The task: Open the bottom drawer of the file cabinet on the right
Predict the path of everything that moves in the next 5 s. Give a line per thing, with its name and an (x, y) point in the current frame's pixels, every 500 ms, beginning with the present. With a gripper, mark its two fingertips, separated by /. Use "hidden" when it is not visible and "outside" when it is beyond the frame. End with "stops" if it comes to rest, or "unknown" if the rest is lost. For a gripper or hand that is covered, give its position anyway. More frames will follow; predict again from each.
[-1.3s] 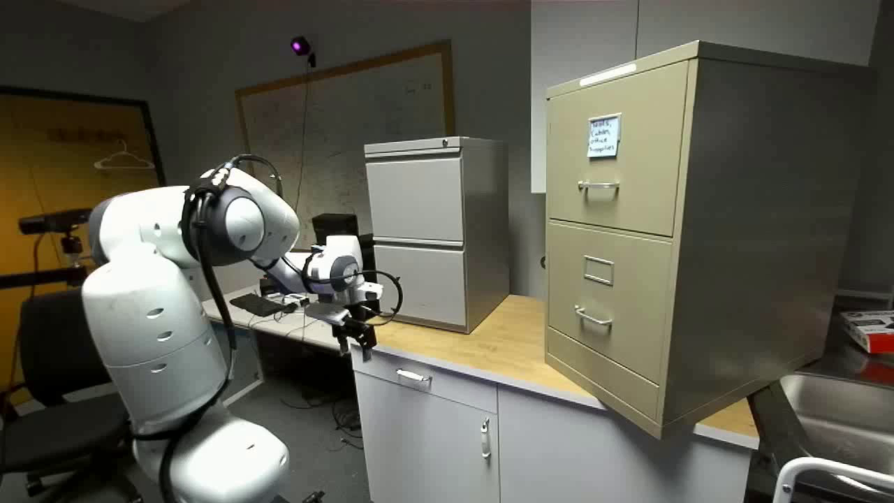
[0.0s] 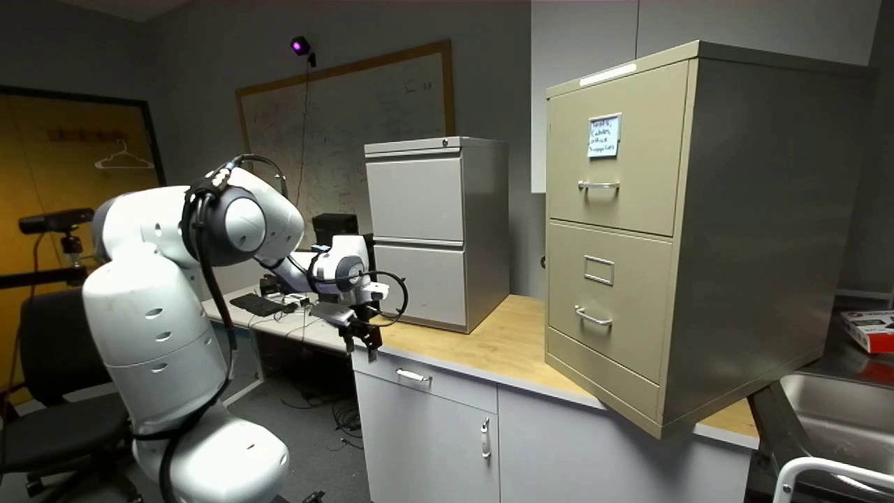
gripper: (373, 358)/(352, 350) (404, 357)/(387, 344) (444, 362)/(431, 338) (476, 362)/(465, 330) (494, 355)/(482, 319) (489, 358)/(477, 322) (506, 335)/(493, 300) (548, 304)/(535, 267) (567, 312)/(558, 274) (591, 342)/(586, 304) (610, 330)/(606, 292)

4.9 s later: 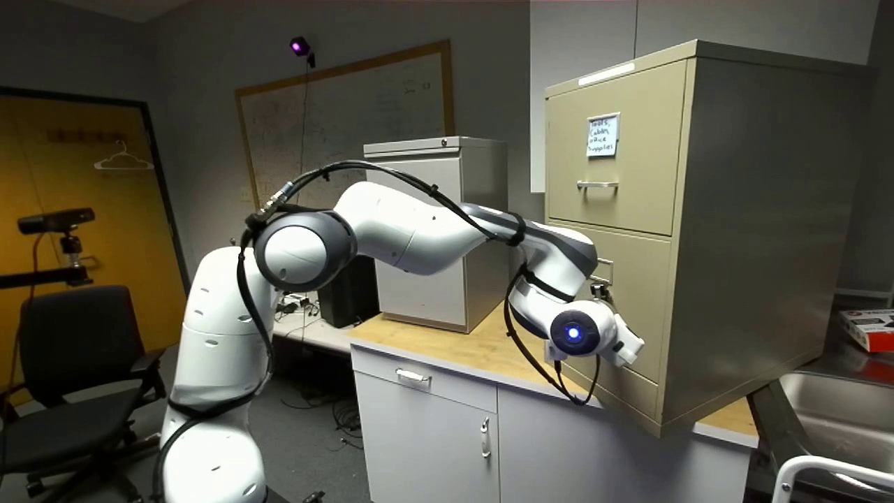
beige metal drawer with silver handle and empty label holder: (605, 299) (605, 299) (605, 299) (605, 299) (601, 302) (591, 307) (579, 314) (567, 319) (560, 322) stops
gripper: (608, 333)/(604, 296) (602, 334)/(599, 298) (598, 344)/(596, 319) (597, 326)/(597, 322) (593, 327)/(592, 325) (573, 334)/(572, 332) (547, 342)/(547, 340) (523, 350)/(523, 348) (517, 374)/(513, 350) (516, 388)/(510, 347) (518, 372)/(509, 330)

